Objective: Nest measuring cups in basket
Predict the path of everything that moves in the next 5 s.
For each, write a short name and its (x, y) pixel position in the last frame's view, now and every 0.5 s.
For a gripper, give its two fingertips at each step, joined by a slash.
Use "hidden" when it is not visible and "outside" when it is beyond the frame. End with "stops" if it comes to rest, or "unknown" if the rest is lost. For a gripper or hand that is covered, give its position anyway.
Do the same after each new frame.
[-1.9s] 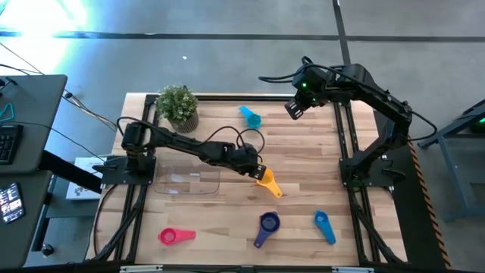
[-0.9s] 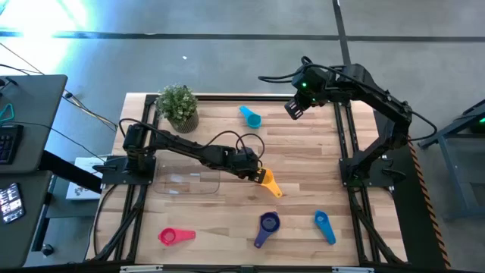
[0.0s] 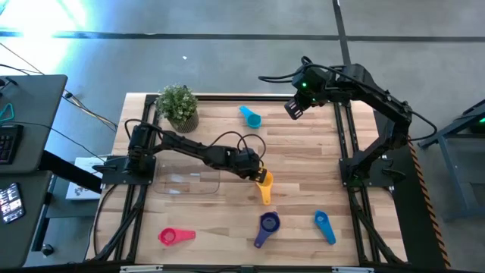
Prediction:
yellow measuring cup: (264, 185) (263, 184) (261, 184) (262, 188) (260, 200) (260, 207) (262, 213) (264, 219) (266, 225) stops
robot's left gripper: (255, 174)/(258, 176) (256, 174)/(257, 175) (257, 174)/(257, 174) (259, 179)/(259, 179) (259, 190)/(259, 190) (259, 195)/(260, 195) (265, 202)/(265, 202) (264, 209)/(264, 209) (266, 213)/(266, 213) (265, 215)/(265, 216) (263, 216)/(263, 216)

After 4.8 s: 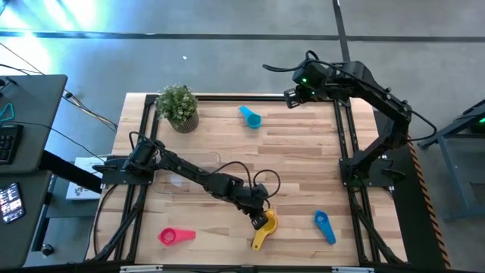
robot's left gripper: (263, 216)/(264, 216) (263, 215)/(264, 216) (263, 211)/(265, 213) (263, 201)/(264, 204) (245, 173)/(246, 177) (226, 160)/(227, 164) (206, 155)/(208, 159) (195, 161)/(196, 165) (188, 164)/(189, 169) stops
robot's right gripper: (299, 93)/(303, 91) (299, 93)/(303, 92) (299, 94)/(303, 92) (295, 103)/(299, 101) (287, 137)/(291, 135) (288, 179)/(291, 176) (288, 212)/(291, 209) (280, 234)/(284, 233) (268, 247)/(272, 246) (267, 248)/(271, 248) (262, 242)/(266, 241)

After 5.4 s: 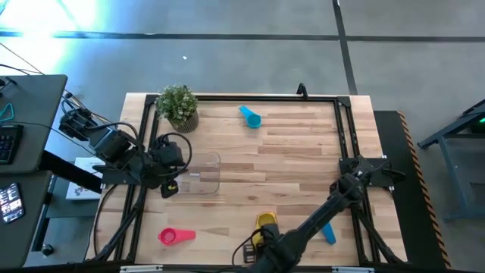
robot's left gripper: (187, 165)/(187, 169) (184, 152)/(186, 156) (180, 134)/(181, 138) (174, 120)/(177, 123) (171, 112)/(174, 115) (169, 108)/(172, 110) stops
robot's right gripper: (262, 251)/(266, 251) (264, 215)/(268, 214) (249, 161)/(252, 159) (247, 128)/(249, 125) (247, 118)/(250, 113) (248, 127)/(251, 122) (251, 129)/(253, 123) (251, 128)/(254, 123) (254, 127)/(254, 126) (257, 125)/(257, 125) (255, 130)/(255, 130)

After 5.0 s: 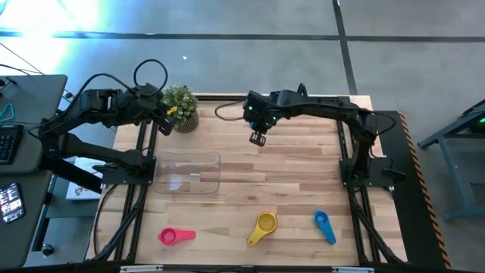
teal measuring cup: hidden hidden (246, 189) (251, 203) (256, 217) (261, 231) stops
robot's left gripper: (169, 108)/(172, 110) (171, 113)/(174, 116) (173, 119)/(175, 122) (173, 122)/(176, 123) (177, 126)/(180, 127) (180, 127)/(183, 128) (180, 127)/(183, 127) (180, 127)/(183, 127) (180, 128)/(184, 129) (178, 149)/(180, 151) (167, 174)/(168, 178)
robot's right gripper: (255, 130)/(255, 130) (255, 168)/(255, 168) (261, 196)/(261, 196) (270, 213)/(270, 213) (276, 226)/(276, 226) (277, 227)/(277, 227) (277, 224)/(276, 224) (278, 225)/(275, 224) (268, 219)/(266, 217) (261, 201)/(260, 197) (257, 192)/(258, 188)

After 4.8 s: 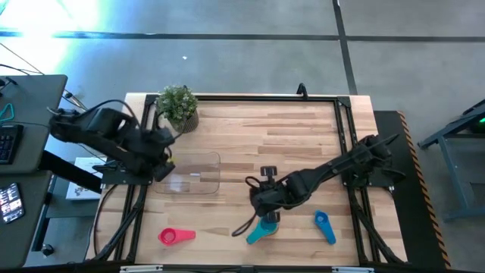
robot's left gripper: (172, 163)/(174, 167) (157, 187)/(158, 190) (154, 200)/(155, 203) (161, 220)/(161, 223) (162, 226)/(163, 230) (164, 228)/(165, 232) (165, 228)/(165, 233) (166, 227)/(167, 233) (166, 225)/(167, 231) (167, 226)/(168, 232) (168, 230)/(168, 230)

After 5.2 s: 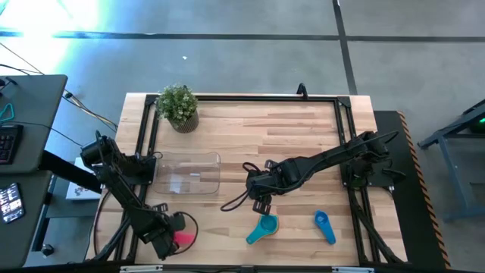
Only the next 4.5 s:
pink measuring cup: (176, 237) (198, 231) (217, 219) (231, 202) (241, 184) (252, 165) (251, 171) (251, 176) stops
robot's left gripper: (169, 232)/(169, 232) (190, 228)/(190, 228) (213, 211)/(213, 211) (234, 187)/(234, 188) (248, 158)/(248, 158) (250, 155)/(250, 155) (248, 162)/(248, 162) (248, 167)/(248, 168) stops
robot's right gripper: (256, 195)/(259, 186) (255, 199)/(258, 191) (253, 171)/(258, 162) (255, 158)/(261, 150) (259, 133)/(267, 126) (273, 99)/(282, 93) (280, 87)/(288, 81) stops

